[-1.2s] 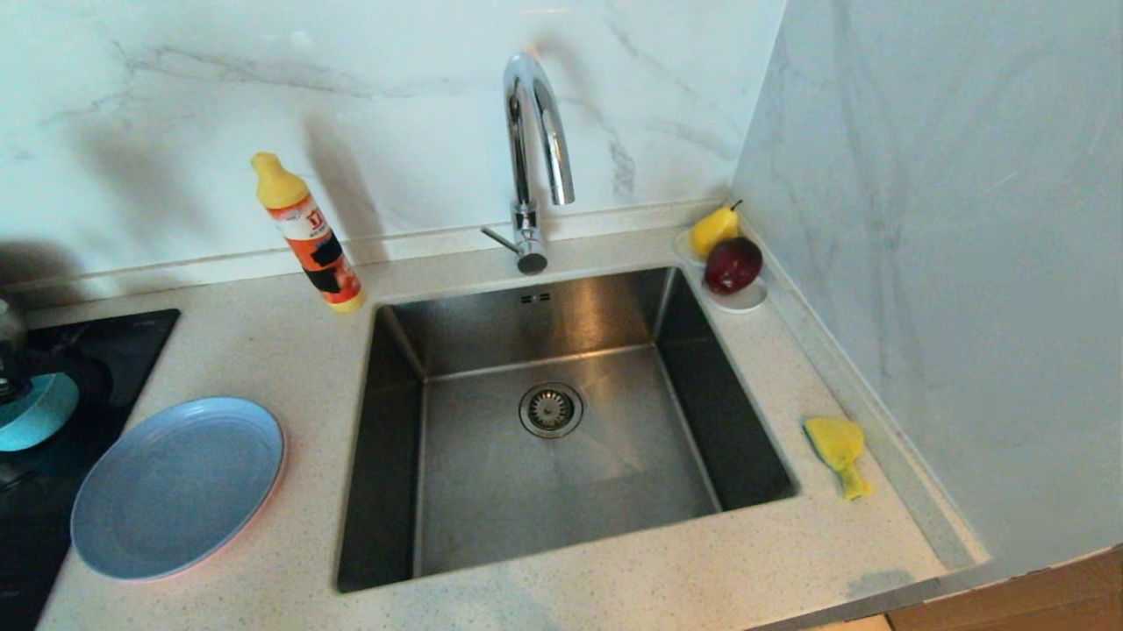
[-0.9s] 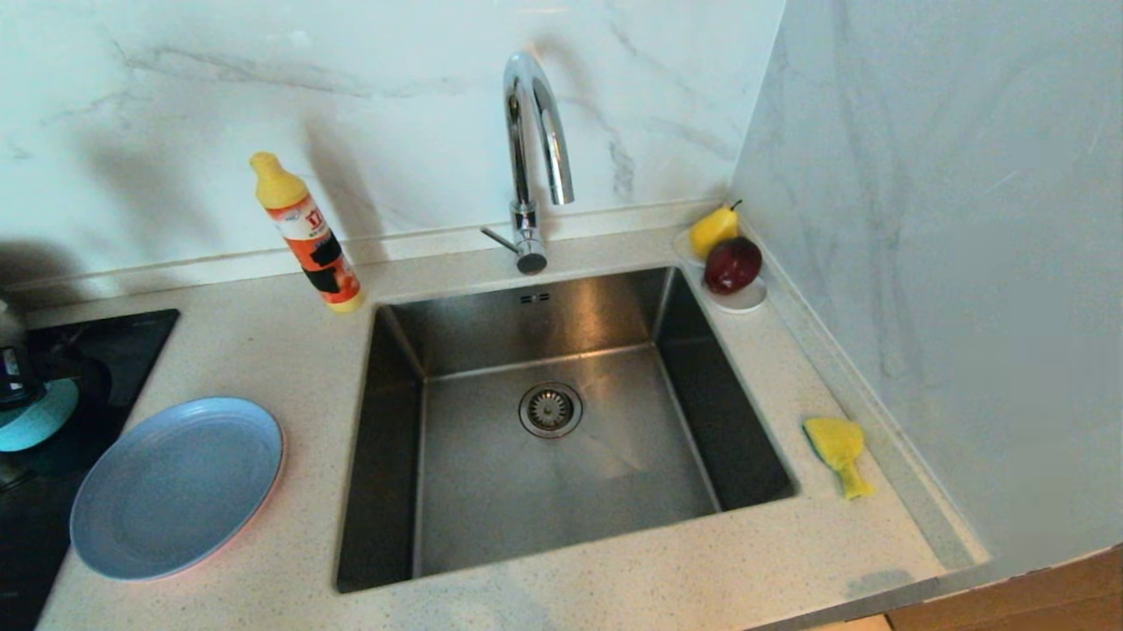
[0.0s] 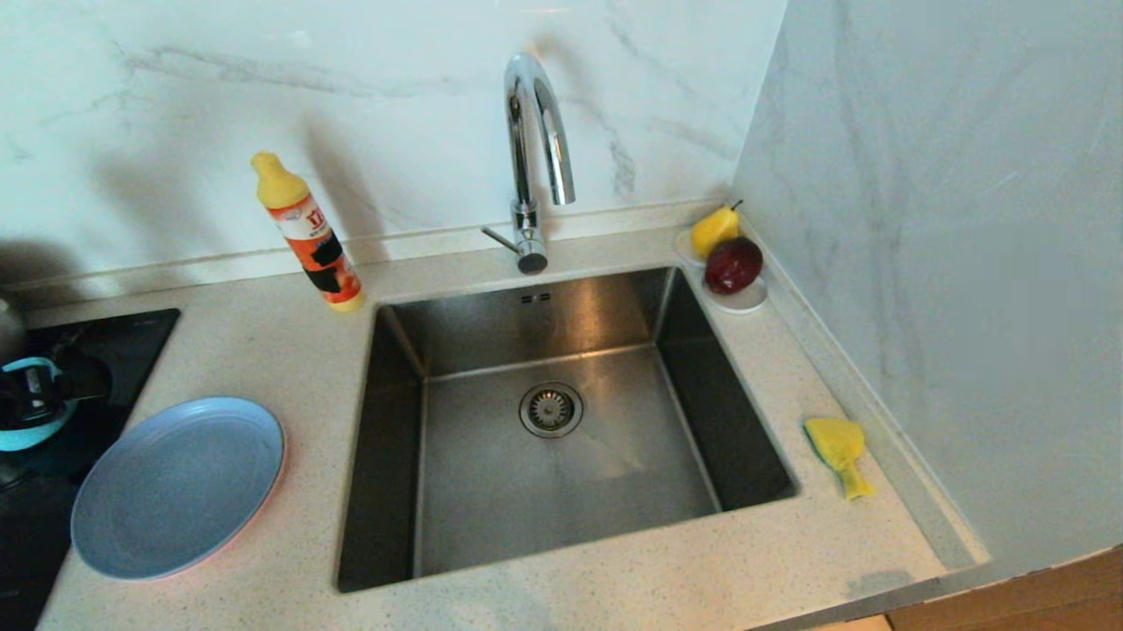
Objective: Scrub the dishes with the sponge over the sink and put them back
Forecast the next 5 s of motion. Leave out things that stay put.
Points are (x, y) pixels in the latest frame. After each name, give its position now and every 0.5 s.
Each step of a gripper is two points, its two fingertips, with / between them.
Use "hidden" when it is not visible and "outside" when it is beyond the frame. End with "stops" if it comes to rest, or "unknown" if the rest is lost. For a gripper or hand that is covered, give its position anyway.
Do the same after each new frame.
turquoise bowl: (18, 403) (15, 404) (8, 412) (3, 398) (26, 382) (67, 430) (96, 460) (111, 466) (125, 467) (135, 468) (137, 468)
robot's left gripper: (14, 412)/(101, 389) (34, 411)/(86, 397) (55, 400)/(58, 400) (40, 370)/(42, 369) (80, 359)/(82, 358) (125, 414)/(127, 414) (157, 449)/(159, 449) (172, 449)/(174, 449) (187, 457)/(189, 457) (188, 457)/(190, 457) (172, 458)/(208, 458)

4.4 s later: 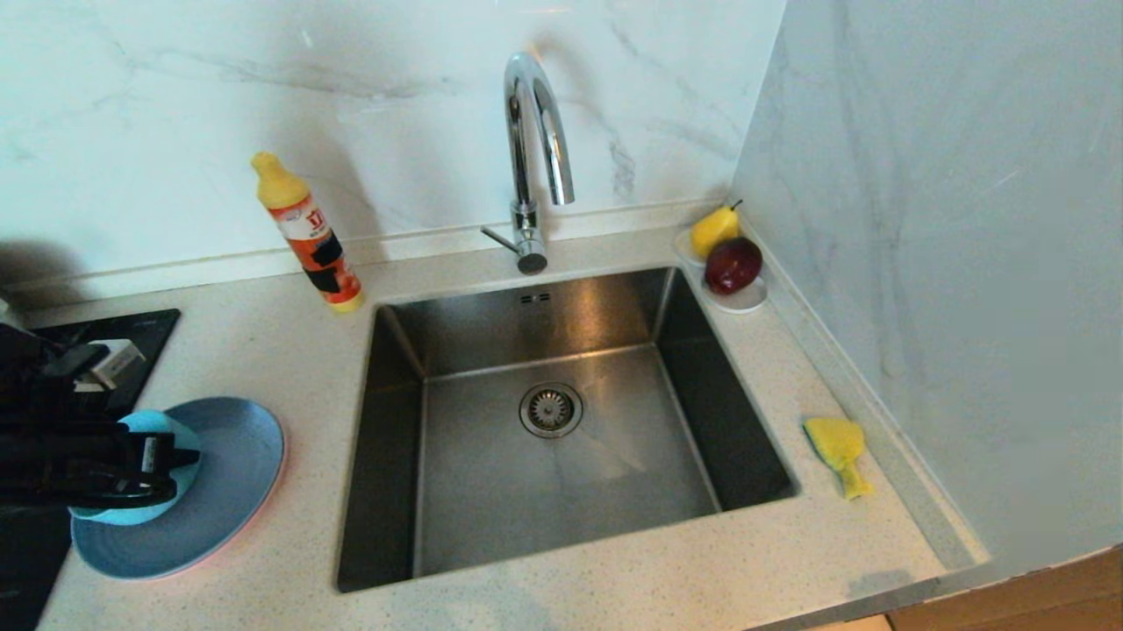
robot's left gripper: (189, 457)/(191, 457) (177, 459)/(203, 459) (145, 432)/(212, 427) (107, 341)/(168, 332) (67, 230)/(69, 229) outside outside outside outside outside outside

